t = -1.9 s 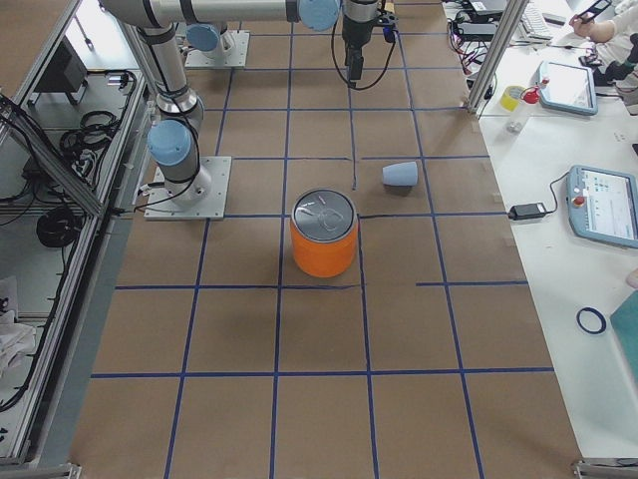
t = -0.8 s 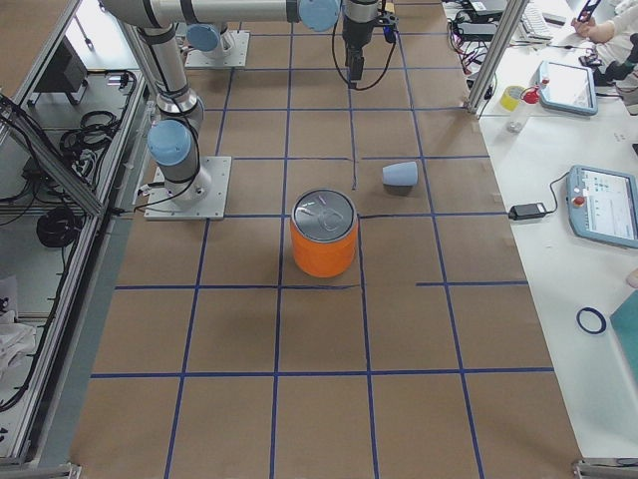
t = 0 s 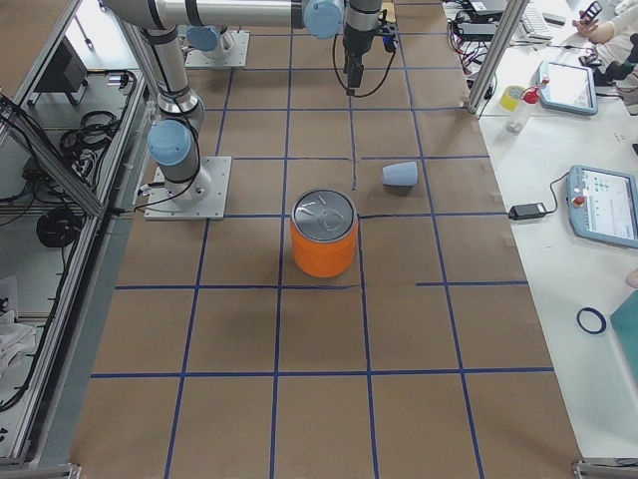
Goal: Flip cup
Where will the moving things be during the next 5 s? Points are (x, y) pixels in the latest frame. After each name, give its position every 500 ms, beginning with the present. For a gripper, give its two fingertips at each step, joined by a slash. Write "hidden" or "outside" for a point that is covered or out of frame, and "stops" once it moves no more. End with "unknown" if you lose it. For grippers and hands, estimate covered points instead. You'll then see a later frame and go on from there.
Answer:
light blue cup: (400, 175) (400, 175) (400, 175) (400, 175) (400, 175) (400, 175) (401, 173) (404, 164) (403, 150) (391, 122) (378, 93)
left gripper: (351, 96)/(352, 87) (368, 118)/(367, 107) (385, 139)/(383, 127) (394, 161)/(392, 148) (402, 180)/(401, 165) (403, 184)/(402, 168) (405, 185)/(404, 169) (409, 176)/(408, 160) (409, 159)/(406, 146) (398, 126)/(389, 119) (386, 92)/(372, 92)

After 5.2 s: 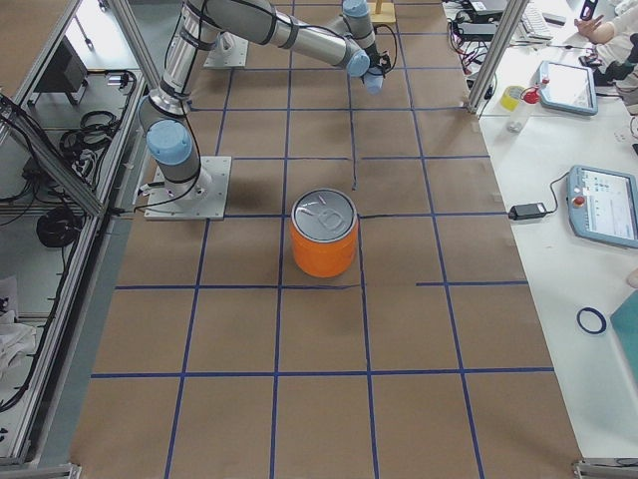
left gripper: (381, 77)/(365, 80) (377, 79)/(361, 84) (374, 80)/(359, 87) (377, 84)/(360, 89) (383, 95)/(369, 94) (390, 106)/(377, 98) (387, 109)/(377, 98) (373, 103)/(368, 92) (359, 97)/(359, 87) (352, 94)/(353, 85) (354, 94)/(354, 85)
right gripper: outside outside outside outside outside outside outside outside (365, 33)/(365, 26) (366, 57)/(366, 51) (368, 76)/(365, 71)

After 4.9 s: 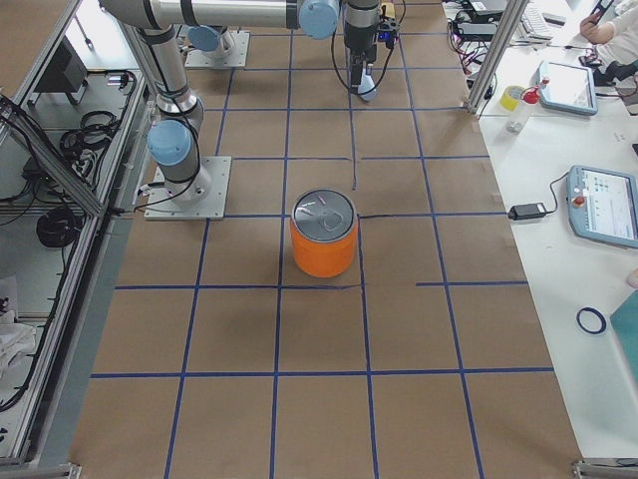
light blue cup: (364, 86) (366, 82) (368, 79) (373, 64) (377, 46) (379, 37) (378, 37) (376, 41) stops
right gripper: (368, 76)/(365, 71) (371, 74)/(367, 69) (373, 73)/(369, 68) (376, 61)/(373, 55) (379, 46)/(376, 39) (381, 38)/(378, 31) (380, 37)/(377, 30) (377, 38)/(375, 32) outside outside outside

